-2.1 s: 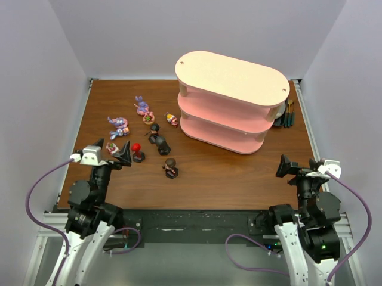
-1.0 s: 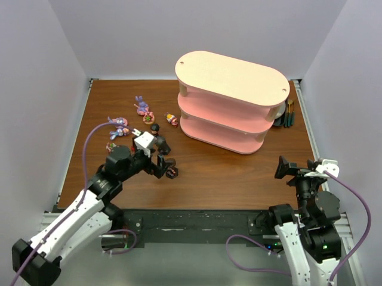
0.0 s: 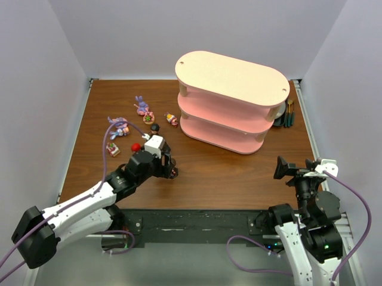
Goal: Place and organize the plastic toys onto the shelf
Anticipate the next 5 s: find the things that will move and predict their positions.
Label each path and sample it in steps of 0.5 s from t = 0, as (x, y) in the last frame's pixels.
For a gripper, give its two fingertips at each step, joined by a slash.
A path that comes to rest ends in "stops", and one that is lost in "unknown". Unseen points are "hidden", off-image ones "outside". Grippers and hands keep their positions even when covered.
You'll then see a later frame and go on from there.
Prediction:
brown-haired figurine: (171, 169) (171, 169) (171, 169) (171, 168) (171, 164) (174, 123) (184, 92) (195, 63) (197, 57) (200, 58) (200, 59)
robot's left gripper: (159, 160)/(173, 165) (160, 163)/(173, 168) (162, 163)/(175, 168) (166, 163)/(173, 166) (165, 159)/(172, 162) (167, 118)/(176, 122) (176, 78)/(187, 81) (188, 56)/(199, 59) (192, 52)/(202, 54) (194, 53)/(204, 55) (193, 53)/(205, 55)

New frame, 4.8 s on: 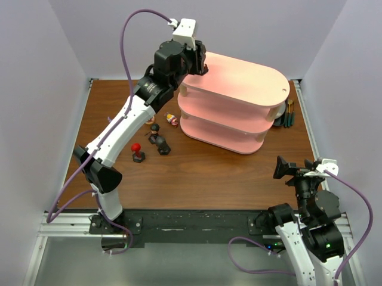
robot's left gripper: (194, 53)/(204, 55) (188, 56)/(210, 60) (152, 74)/(178, 77) (138, 124)/(161, 129) (143, 144)/(162, 153) (146, 141)/(162, 152) (149, 143)/(161, 152) (154, 144)/(163, 152) (157, 142)/(164, 149) (160, 143)/(165, 148) (159, 138)/(165, 143)

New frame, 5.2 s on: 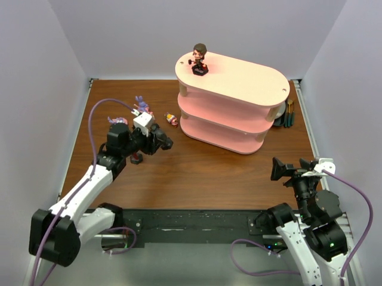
black Batman figurine: (164, 139) (180, 122) (207, 103) (221, 77) (220, 72) (219, 70) stops
robot's left gripper: (156, 137)/(163, 141) (164, 123)/(172, 126) (199, 100)/(209, 105) (210, 73)/(222, 78) (215, 75)/(227, 80) (209, 67)/(220, 72) (212, 68)/(222, 73) (212, 67)/(223, 72) (212, 66)/(223, 71) (210, 64)/(224, 69) (206, 67)/(224, 74)

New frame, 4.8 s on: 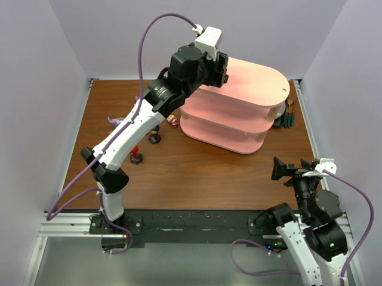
red superhero figurine: (135, 154) (135, 154) (135, 154) (135, 154) (135, 154) (135, 154) (135, 154) (142, 152) (150, 148) (161, 146) (176, 147)
robot's left gripper: (209, 63)/(226, 69) (182, 82)/(201, 89) (139, 127)/(158, 130) (123, 147)/(142, 146) (124, 150)/(139, 149) (126, 148)/(139, 148) (128, 152)/(139, 152) (132, 151)/(140, 152) (138, 147)/(145, 146) (154, 144)/(162, 143) (171, 144)/(180, 143)
robot's right gripper: (276, 157)/(301, 158) (277, 157)/(302, 158) (277, 156)/(302, 158) (277, 156)/(302, 158) (277, 157)/(302, 159) (277, 157)/(302, 159) (277, 157)/(302, 159) (276, 157)/(301, 159) (252, 159)/(274, 149) (224, 154)/(238, 144) (192, 163)/(204, 151)

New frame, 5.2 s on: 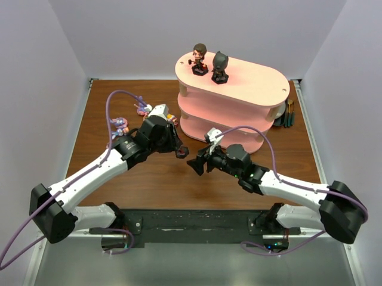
red superhero figurine: (180, 147) (182, 146) (183, 145) (183, 146) (183, 146) (190, 134) (207, 108) (231, 84) (243, 71) stops
robot's left gripper: (173, 144)/(181, 143) (175, 144)/(183, 143) (176, 144)/(185, 143) (175, 145)/(184, 144) (169, 142)/(188, 141) (131, 114)/(154, 112) (128, 138)/(149, 138) (128, 142)/(149, 144) stops
robot's right gripper: (188, 161)/(198, 151) (183, 154)/(189, 148) (181, 151)/(184, 147) (182, 149)/(183, 149) (182, 149)/(183, 149) (190, 138)/(191, 137) (213, 109)/(214, 108) (233, 89)/(234, 89) (247, 73)/(247, 73) (243, 74)/(243, 74) (244, 76)/(244, 76)

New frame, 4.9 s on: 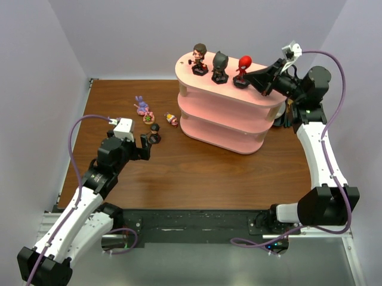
black-haired figurine: (155, 133) (155, 133) (155, 133) (155, 133) (155, 133) (155, 133) (155, 133) (155, 133) (156, 131) (161, 141) (167, 151)
robot's left gripper: (129, 140)/(150, 144) (130, 140)/(151, 144) (130, 140)/(151, 144) (132, 140)/(152, 144) (137, 134)/(157, 141) (143, 127)/(160, 134) (146, 126)/(159, 130) (151, 126)/(158, 128) (150, 122)/(158, 123) (158, 135)/(166, 135) (160, 146)/(168, 144)
robot's right gripper: (245, 75)/(245, 75) (243, 77)/(243, 77) (240, 81)/(245, 75) (246, 96)/(261, 82) (245, 140)/(261, 129) (242, 148)/(257, 136) (241, 150)/(257, 138) (240, 152)/(256, 141) (233, 156)/(246, 143) (211, 167)/(222, 152) (184, 167)/(192, 156)

